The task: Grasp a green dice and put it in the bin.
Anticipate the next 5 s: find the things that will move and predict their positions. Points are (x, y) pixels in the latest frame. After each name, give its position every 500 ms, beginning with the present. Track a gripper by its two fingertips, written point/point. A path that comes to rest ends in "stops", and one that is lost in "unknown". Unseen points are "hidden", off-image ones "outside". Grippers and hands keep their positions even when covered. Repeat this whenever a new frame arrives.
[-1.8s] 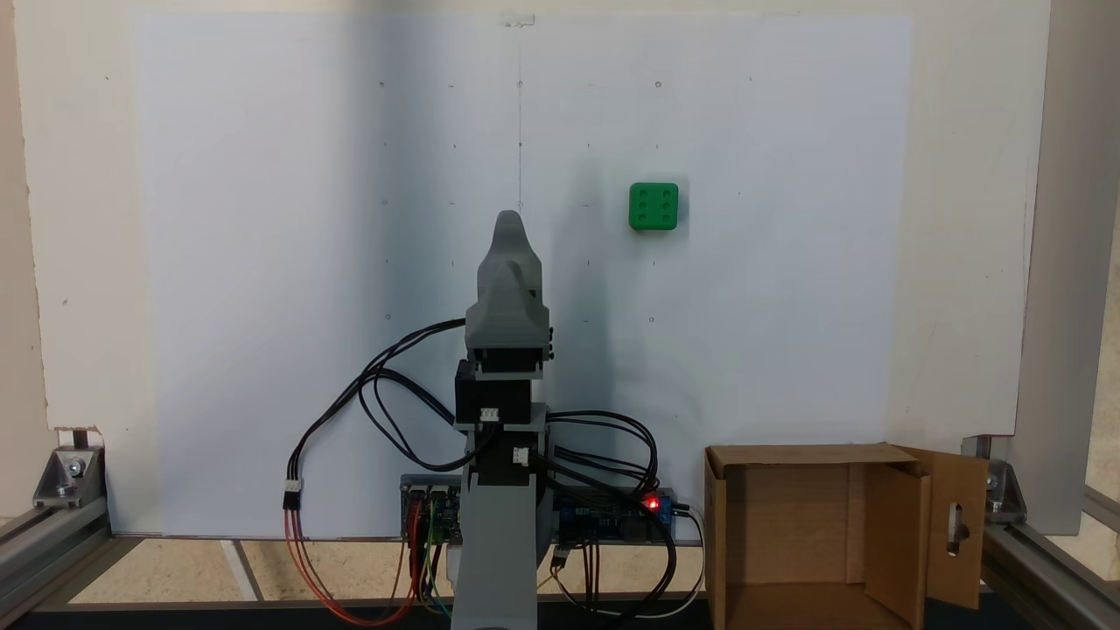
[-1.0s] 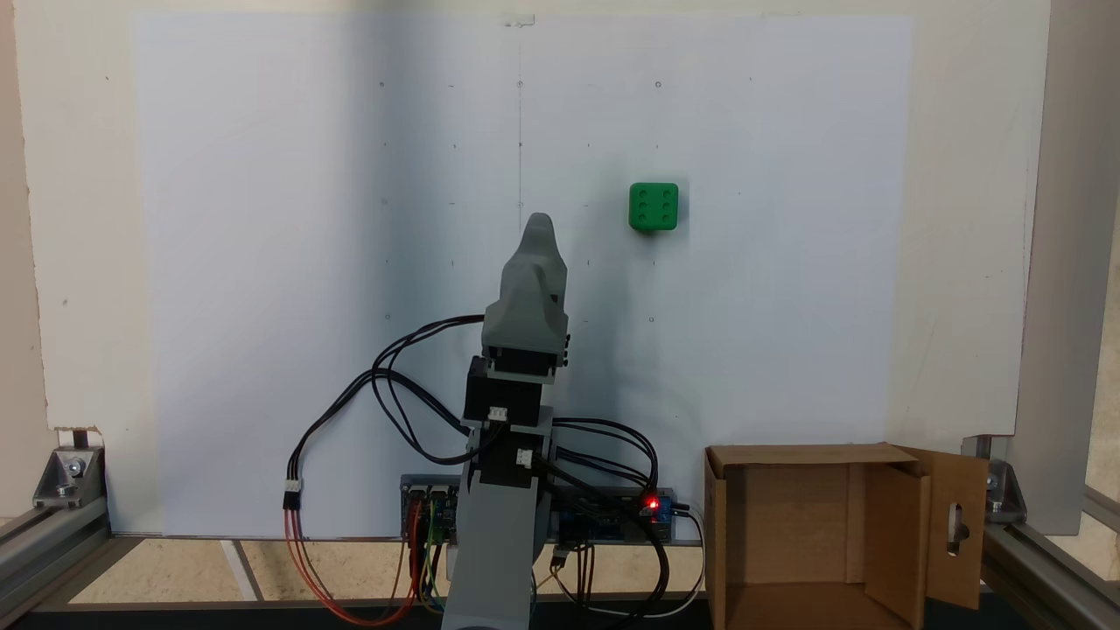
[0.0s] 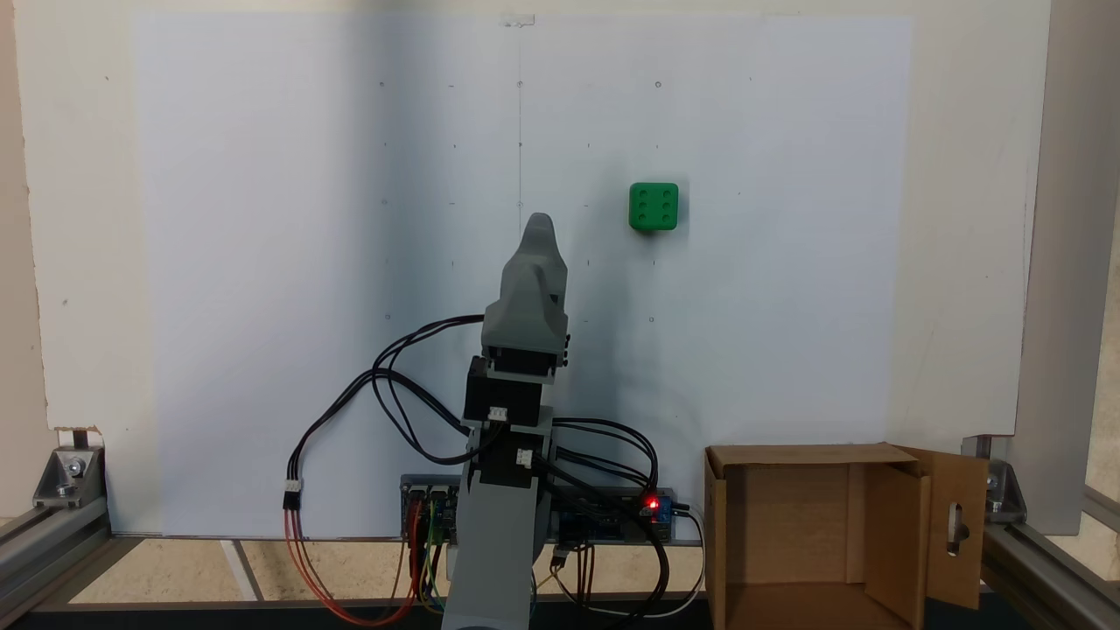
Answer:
gripper: (508, 337)/(522, 278) (508, 334)/(523, 276) (525, 201)/(539, 173) (583, 154)/(579, 188) (653, 196)/(632, 271) (622, 171)/(625, 252) (665, 149)/(661, 231) (690, 116)/(678, 196) (683, 118)/(672, 197) (667, 112)/(660, 188) (670, 110)/(664, 184)

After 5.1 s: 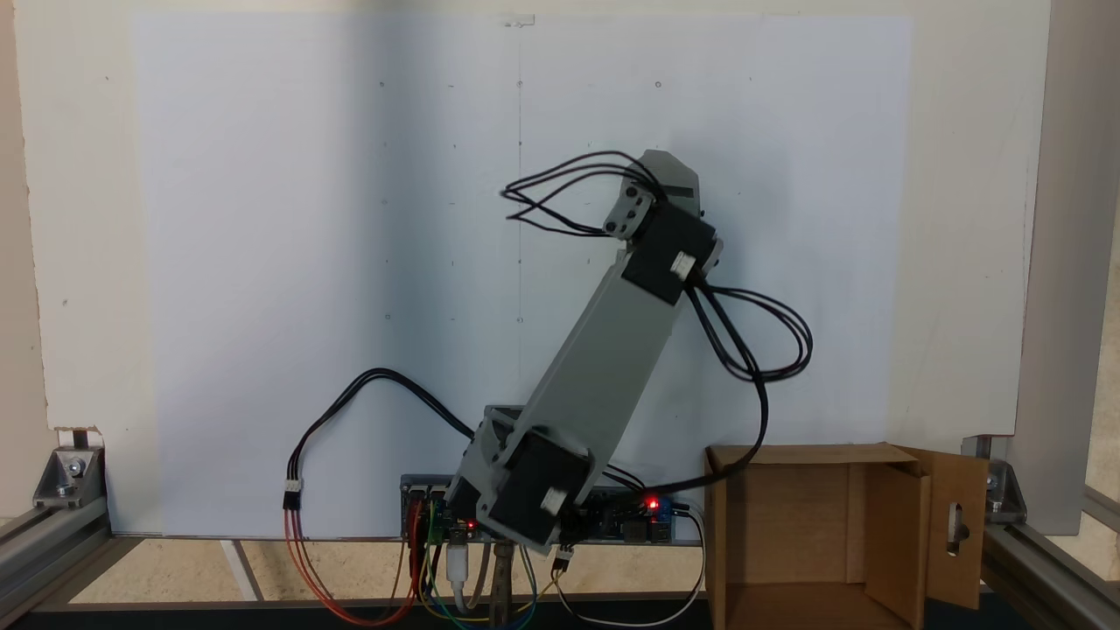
green dice: hidden hidden hidden hidden hidden hidden (759, 325) (841, 531) (769, 545) (751, 562) (749, 572)
gripper: (672, 110)/(666, 183) (679, 110)/(675, 183) (677, 110)/(673, 181) (682, 115)/(677, 182) (680, 131)/(677, 180) (684, 145)/(681, 179) (900, 273)/(866, 300) (938, 554)/(897, 554) (883, 521)/(831, 525) (1060, 442)/(966, 427) (651, 83)/(615, 135)

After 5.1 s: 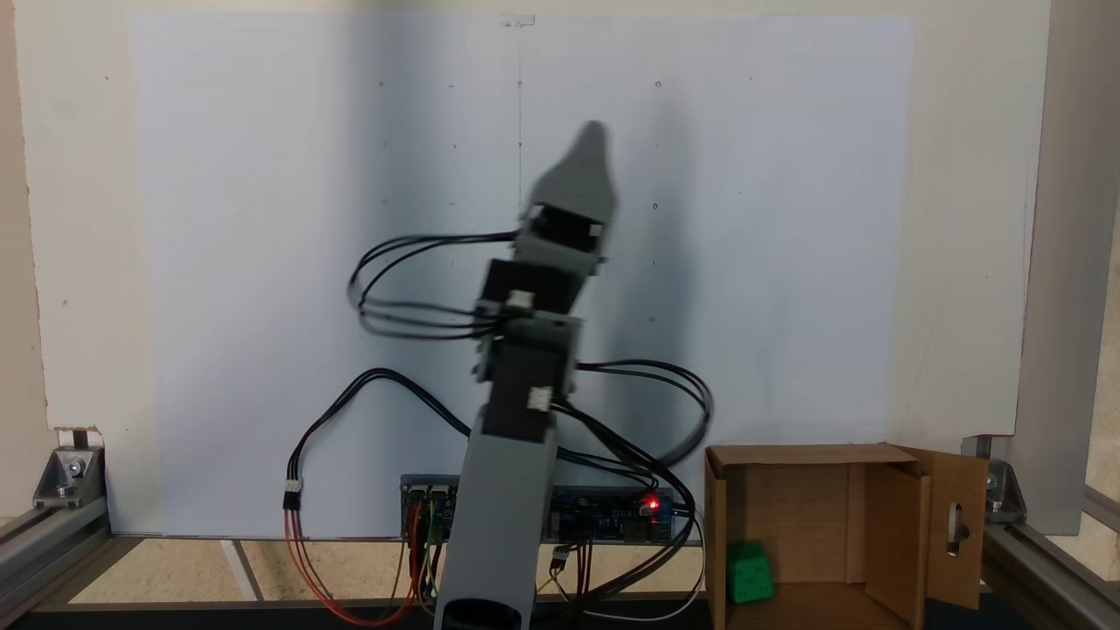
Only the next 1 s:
gripper: (584, 81)/(561, 132) (540, 166)/(528, 184) (534, 224)/(524, 212)

